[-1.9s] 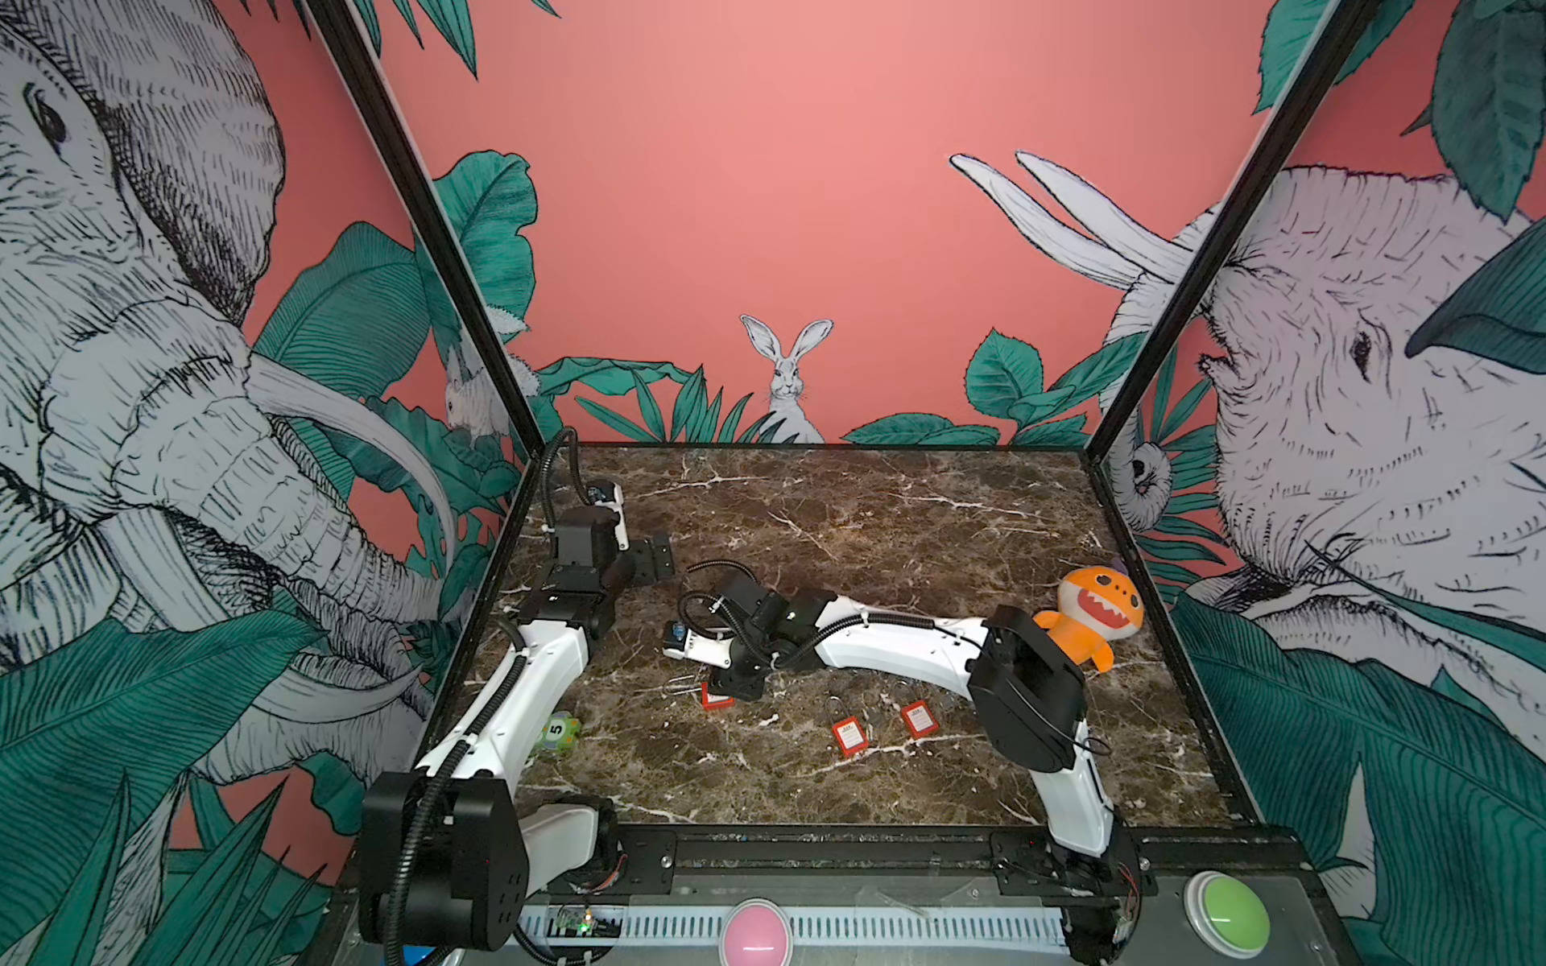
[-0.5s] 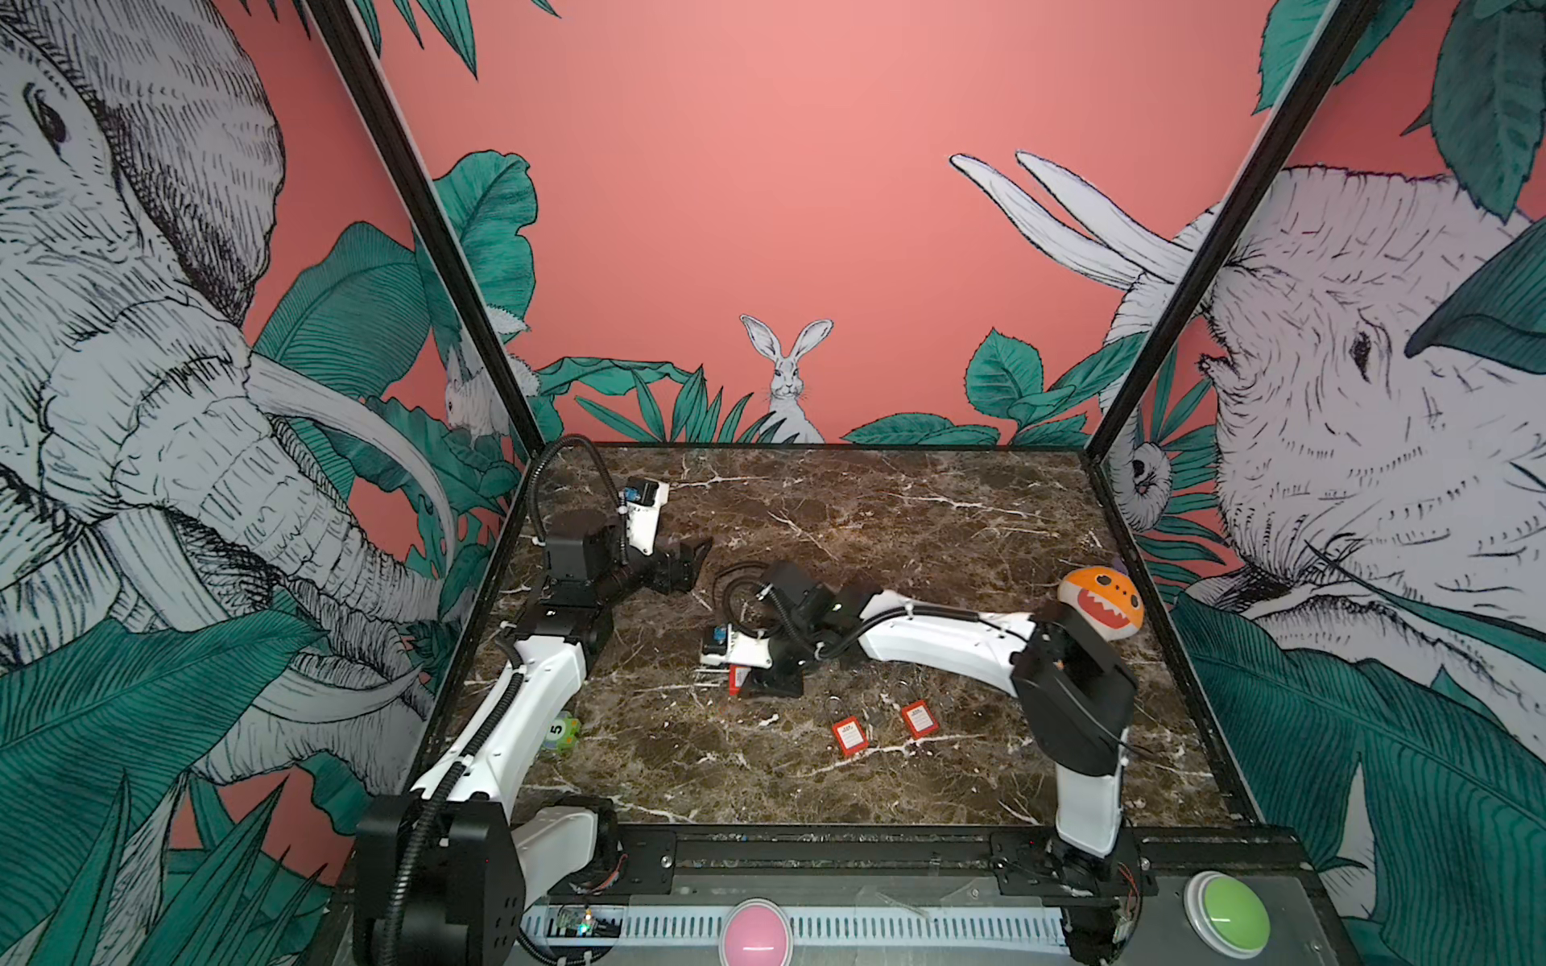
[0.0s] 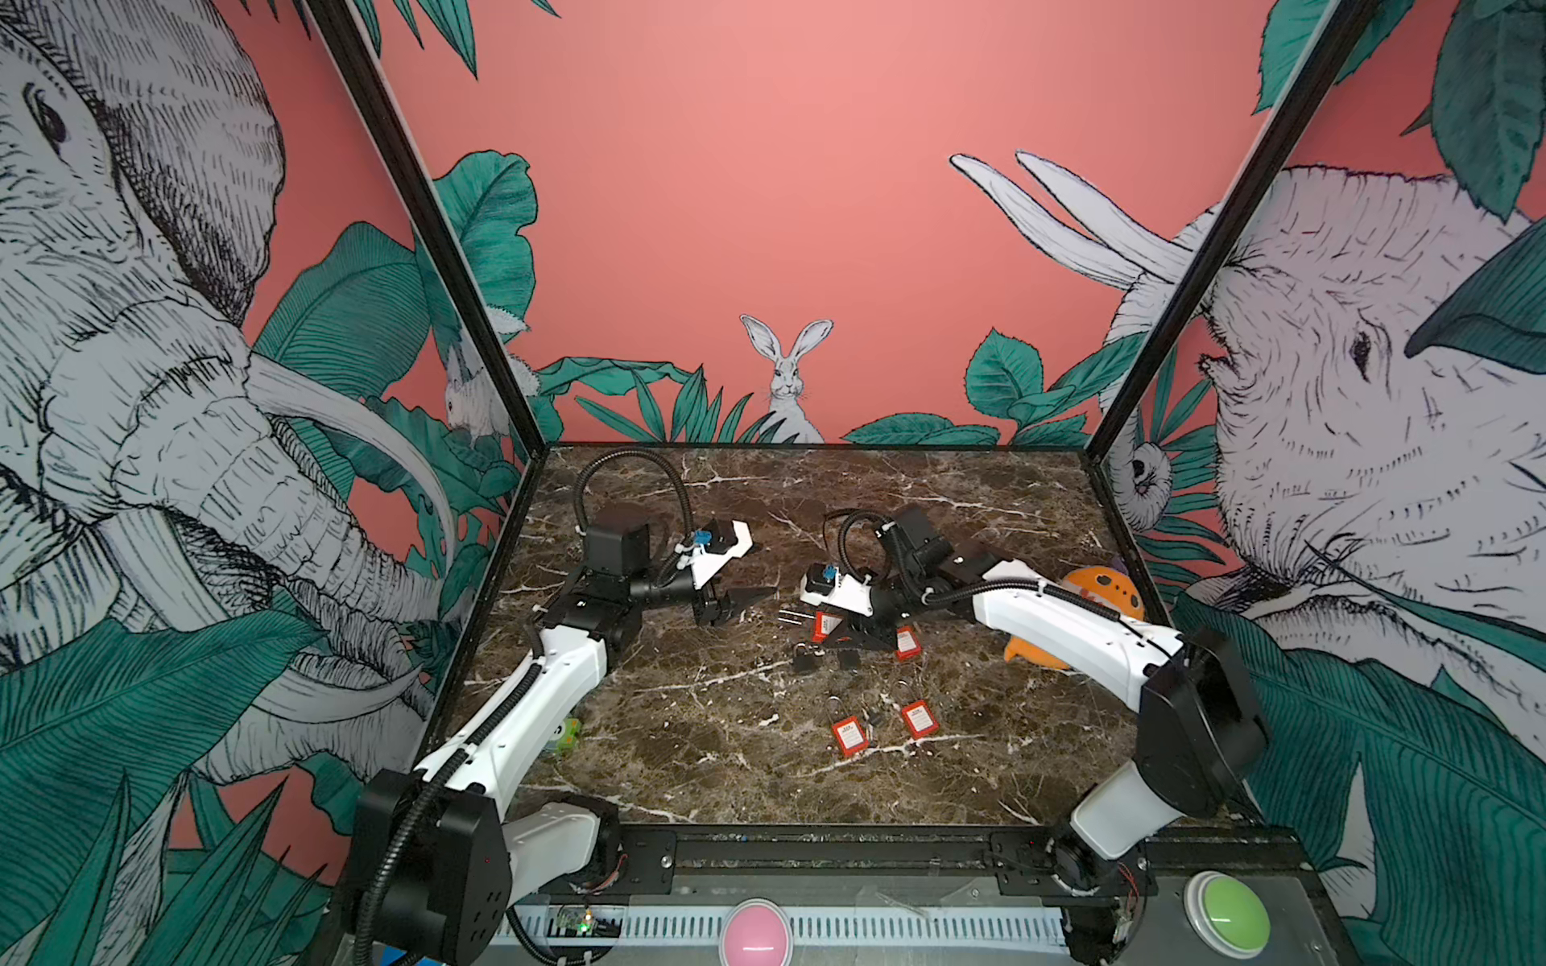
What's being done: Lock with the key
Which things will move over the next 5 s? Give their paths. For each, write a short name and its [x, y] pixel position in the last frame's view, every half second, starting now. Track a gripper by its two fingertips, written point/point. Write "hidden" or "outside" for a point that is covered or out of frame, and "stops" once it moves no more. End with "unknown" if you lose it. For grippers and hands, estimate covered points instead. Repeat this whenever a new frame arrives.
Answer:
red padlock with long shackle: [819, 623] [823, 622] [829, 621] [838, 622] [855, 622] [873, 627] [880, 628] stops
robot's left gripper: [761, 550]/[773, 589] [783, 594]/[786, 622] [792, 613]/[792, 625] [796, 617]/[796, 618] [823, 618]/[823, 619] [841, 624]/[841, 624] [847, 628]/[847, 629] [854, 628]/[853, 629] stops
robot's right gripper: [823, 644]/[823, 624] [829, 639]/[829, 618] [831, 637]/[831, 615] [835, 640]/[834, 617] [873, 652]/[874, 613] [888, 644]/[889, 626] [889, 643]/[889, 633] [893, 645]/[893, 635] [885, 646]/[886, 636] [880, 644]/[882, 622] [922, 641]/[928, 613]

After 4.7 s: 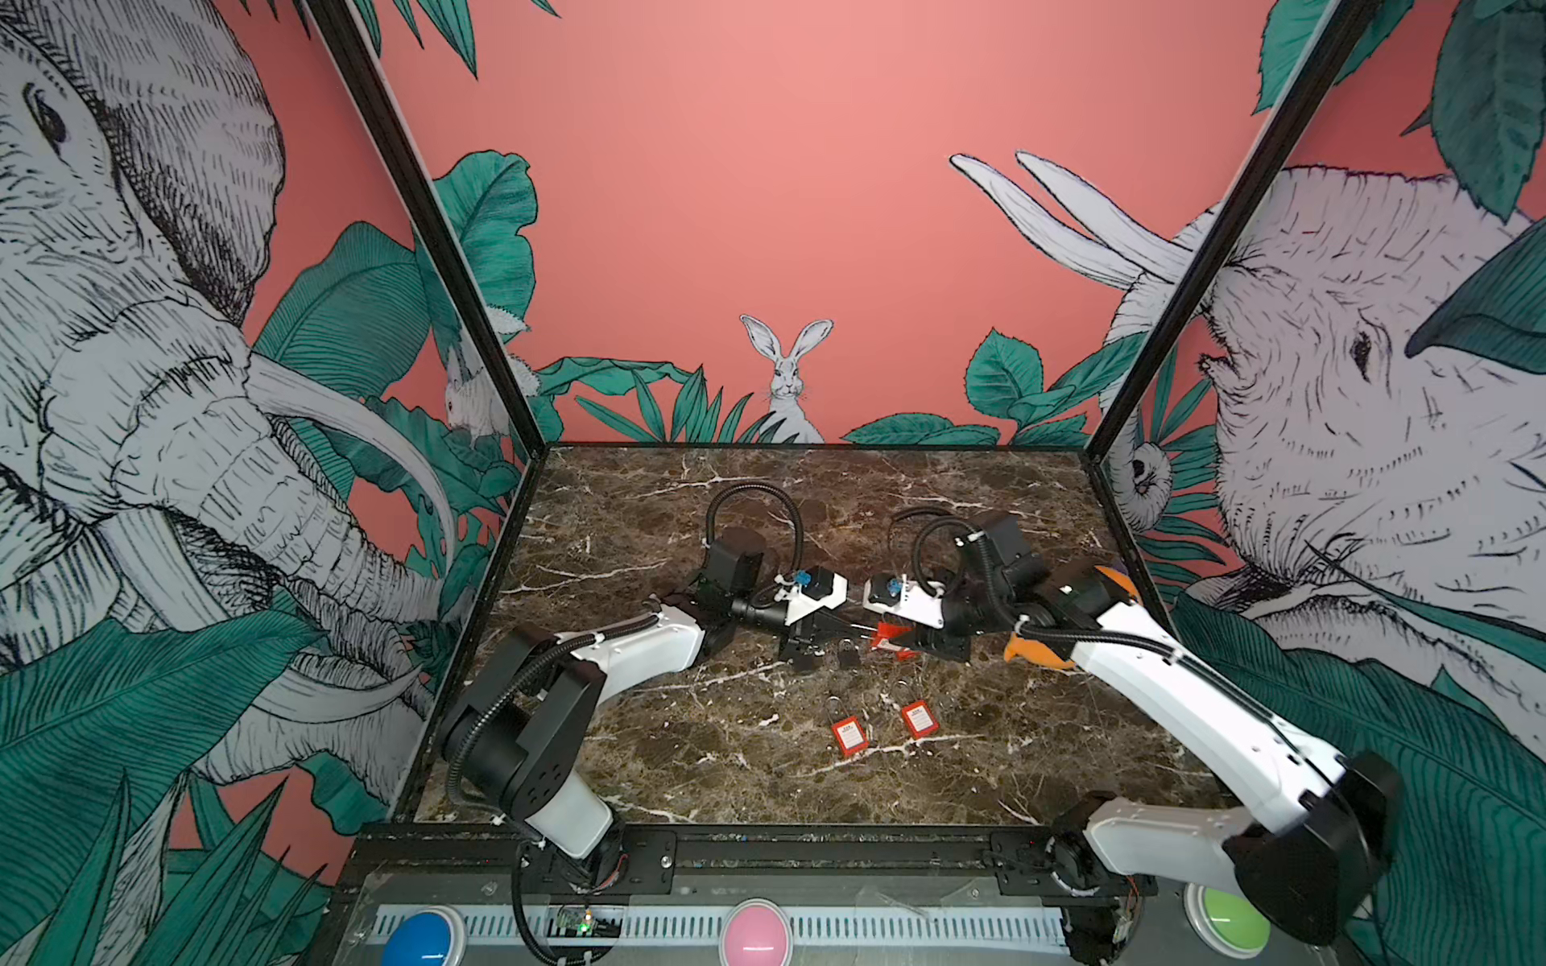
red padlock with long shackle: [886, 633] [888, 633] [889, 634] [890, 636] [876, 647] [838, 670] [802, 699] [787, 732] stops
robot's left gripper: [860, 634]/[860, 634] [863, 630]/[863, 630] [863, 630]/[863, 631] [863, 630]/[863, 631] [857, 631]/[856, 632] [825, 630]/[825, 630] [783, 687]/[783, 688] [777, 721]/[777, 721] [773, 727]/[773, 727] [782, 717]/[781, 722] [789, 705]/[788, 718]
robot's right gripper: [891, 641]/[894, 608] [918, 647]/[922, 626] [911, 649]/[912, 640] [913, 646]/[913, 646] [921, 652]/[921, 652] [938, 659]/[938, 659] [927, 638]/[927, 638] [926, 644]/[926, 644] [904, 650]/[904, 650] [890, 688]/[890, 688] [868, 705]/[868, 705]

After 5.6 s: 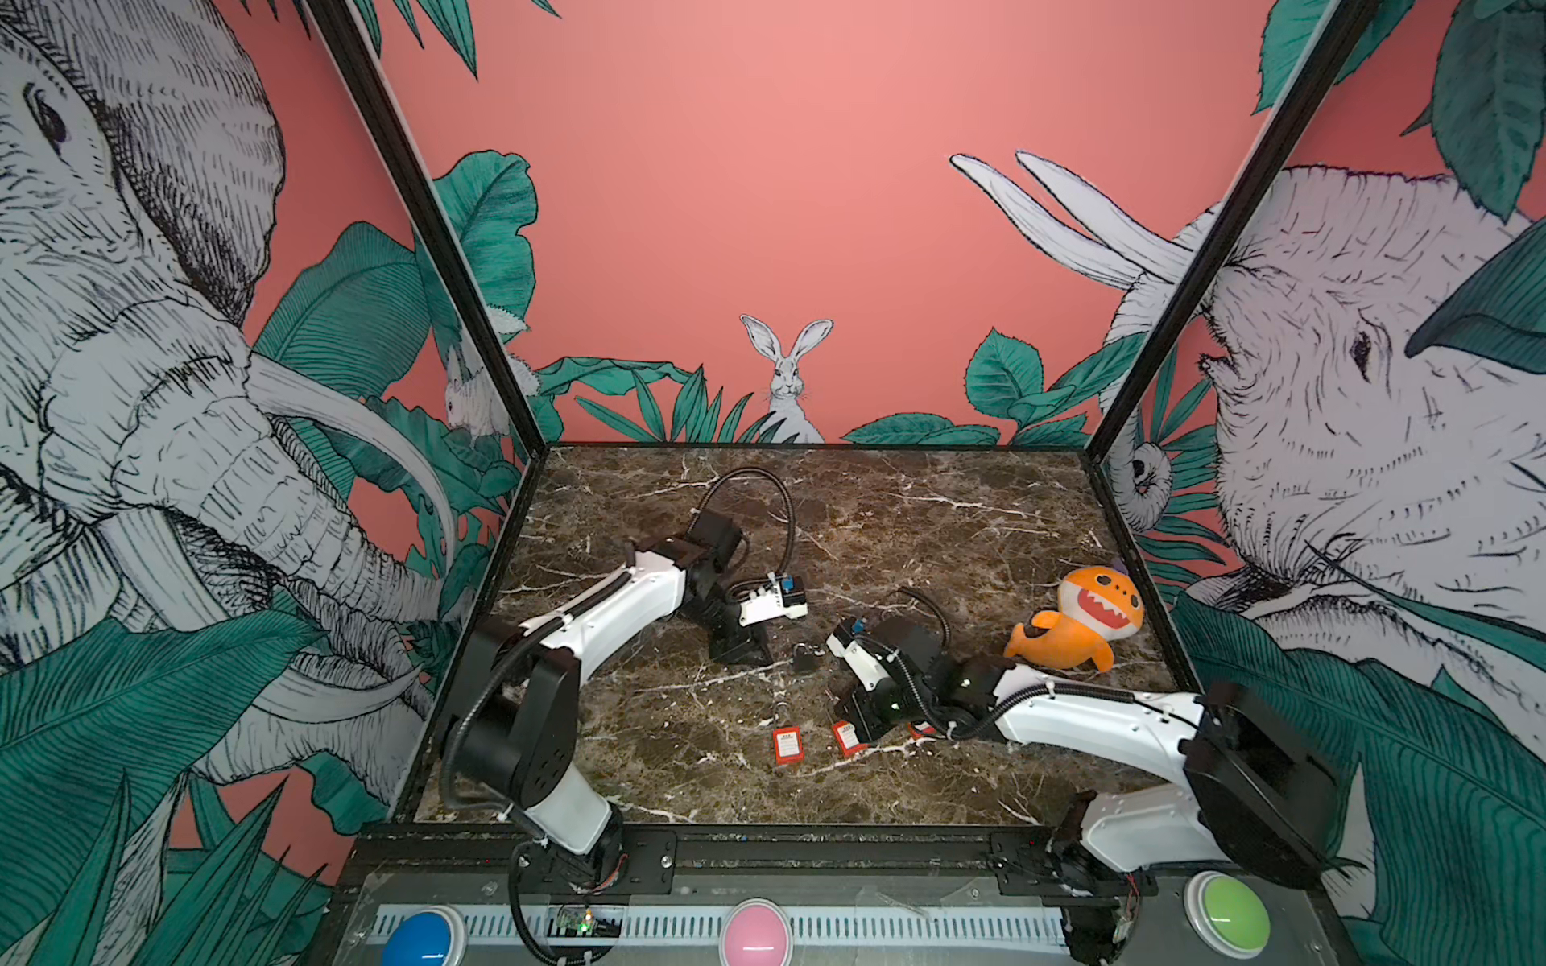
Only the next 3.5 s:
robot's left gripper: [767, 645]/[770, 664] [747, 603]/[756, 624] [745, 594]/[756, 614] [733, 577]/[749, 599] [639, 569]/[672, 579] [615, 586]/[650, 591] [624, 566]/[663, 574] [609, 569]/[664, 576]
robot's right gripper: [835, 714]/[835, 714] [815, 722]/[815, 722] [813, 742]/[816, 740] [806, 726]/[821, 712] [949, 617]/[1005, 599] [991, 595]/[1050, 591] [1003, 605]/[1064, 606] [982, 605]/[1039, 602]

